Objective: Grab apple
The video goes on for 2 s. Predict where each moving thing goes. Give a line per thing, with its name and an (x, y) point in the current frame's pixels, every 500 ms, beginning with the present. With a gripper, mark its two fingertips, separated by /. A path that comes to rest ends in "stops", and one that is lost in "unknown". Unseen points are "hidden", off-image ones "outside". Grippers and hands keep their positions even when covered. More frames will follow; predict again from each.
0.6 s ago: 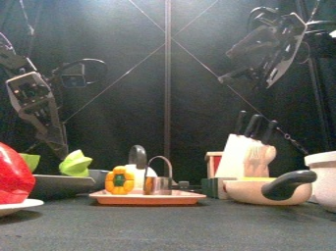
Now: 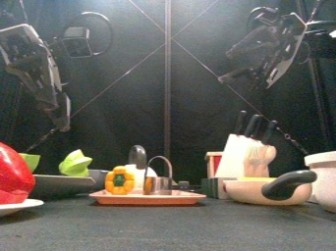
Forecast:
robot's left gripper: (72, 127)/(59, 107) (43, 133)/(7, 106) (35, 144)/outside (29, 164)/outside (24, 185)/outside

